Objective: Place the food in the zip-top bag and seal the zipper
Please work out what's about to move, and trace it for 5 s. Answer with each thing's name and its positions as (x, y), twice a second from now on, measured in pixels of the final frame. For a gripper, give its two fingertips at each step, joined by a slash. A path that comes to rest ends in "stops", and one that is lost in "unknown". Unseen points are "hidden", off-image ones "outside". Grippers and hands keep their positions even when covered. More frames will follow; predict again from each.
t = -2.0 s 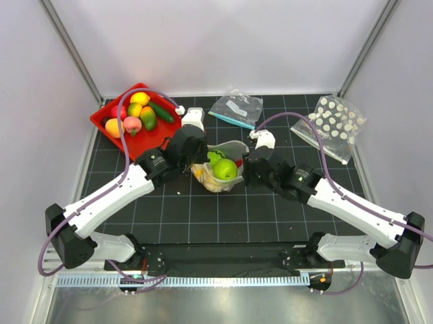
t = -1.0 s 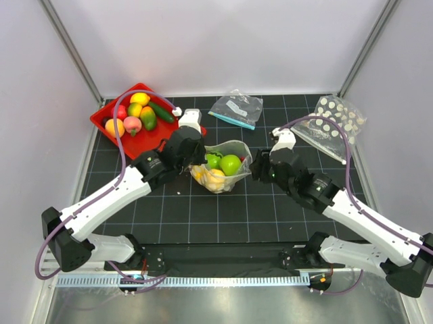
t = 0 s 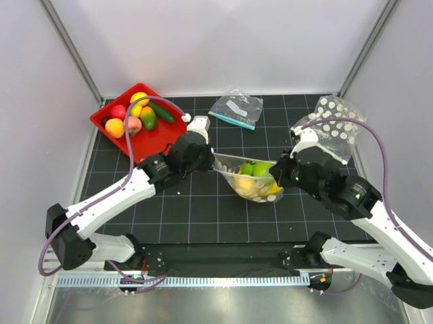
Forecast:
polka-dot zip-top bag of toy food: (252, 178) (230, 178) (235, 174) (237, 173) (239, 185) (248, 206) (250, 212) (249, 213) (248, 215) (246, 223) (245, 223)
robot's left gripper: (213, 157)/(213, 157) (210, 149)/(210, 149) (221, 147)/(221, 147) (225, 148)/(225, 148) (241, 151)/(241, 151) (258, 178)/(258, 178) (254, 181)/(254, 181) (249, 189)/(249, 189) (246, 190)/(246, 190) (245, 196)/(245, 196) (245, 196)/(245, 196)
robot's right gripper: (271, 169)/(271, 169) (263, 188)/(265, 187) (263, 184)/(277, 179) (251, 169)/(270, 162) (242, 183)/(243, 183) (228, 192)/(241, 181) (252, 177)/(266, 169) (271, 158)/(285, 157) (258, 170)/(263, 164) (248, 184)/(251, 176) (246, 185)/(246, 185)

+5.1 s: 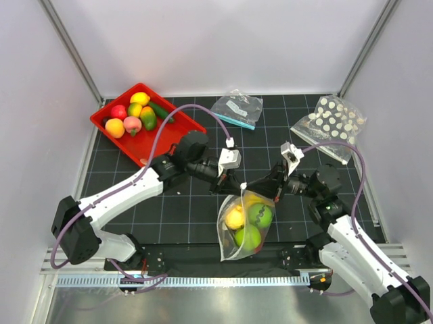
polka-dot zip-top bag of toy food: (245, 223) (244, 218) (244, 216) (245, 215) (243, 222) (234, 230) (232, 223) (232, 218) (232, 215) stops
robot's left gripper: (244, 194)/(244, 194) (242, 187)/(242, 188) (242, 185)/(242, 185) (241, 184)/(241, 184) (240, 194)/(240, 194) (236, 203)/(236, 203) (236, 198)/(236, 198) (235, 172)/(235, 185) (240, 167)/(242, 178) (244, 170)/(246, 181) (247, 177)/(247, 181)
robot's right gripper: (246, 186)/(246, 186) (252, 179)/(254, 175) (248, 182)/(255, 172) (248, 183)/(254, 172) (244, 192)/(249, 177) (238, 205)/(238, 188) (237, 199)/(237, 199) (240, 194)/(240, 194) stops

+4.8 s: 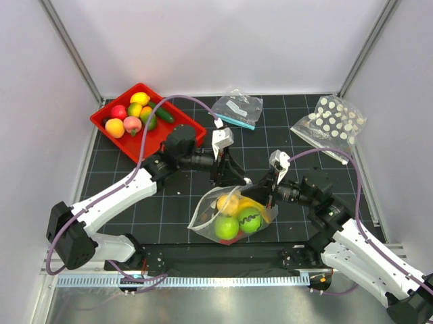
polka-dot zip-top bag of toy food: (233, 214) (233, 213) (233, 213) (233, 215) (233, 215) (233, 215) (246, 203) (279, 195) (297, 194) (279, 185) (239, 171)
robot's left gripper: (246, 175)/(247, 183) (247, 179)/(248, 180) (248, 180)/(248, 181) (248, 184)/(248, 185) (249, 180)/(249, 187) (249, 182)/(249, 185) (249, 181)/(249, 181) (251, 181)/(251, 181) (252, 181)/(252, 181) (236, 161)/(236, 161) (200, 154)/(200, 154)
robot's right gripper: (242, 191)/(242, 191) (242, 191)/(242, 191) (244, 195)/(249, 183) (245, 190)/(246, 186) (246, 188)/(246, 188) (246, 188)/(246, 188) (258, 179)/(258, 179) (312, 168)/(312, 168) (342, 173)/(342, 173) (316, 164)/(316, 164) (266, 150)/(266, 150)

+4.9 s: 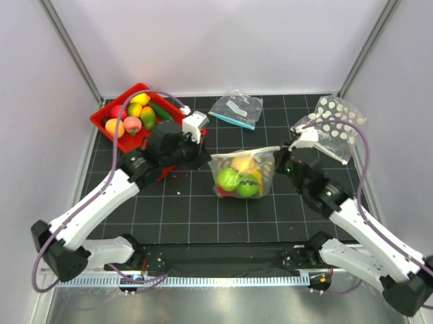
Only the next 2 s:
polka-dot zip-top bag of toy food: (243, 172) (220, 163) (204, 157) (206, 159) (208, 160)
robot's left gripper: (211, 157)/(211, 157) (168, 160)/(169, 160) (146, 162)/(169, 159) (149, 172)/(172, 176) (153, 175)/(174, 182)
robot's right gripper: (276, 153)/(276, 153) (232, 131)/(235, 130) (231, 133)/(253, 131) (254, 169)/(276, 167) (260, 172)/(282, 171)

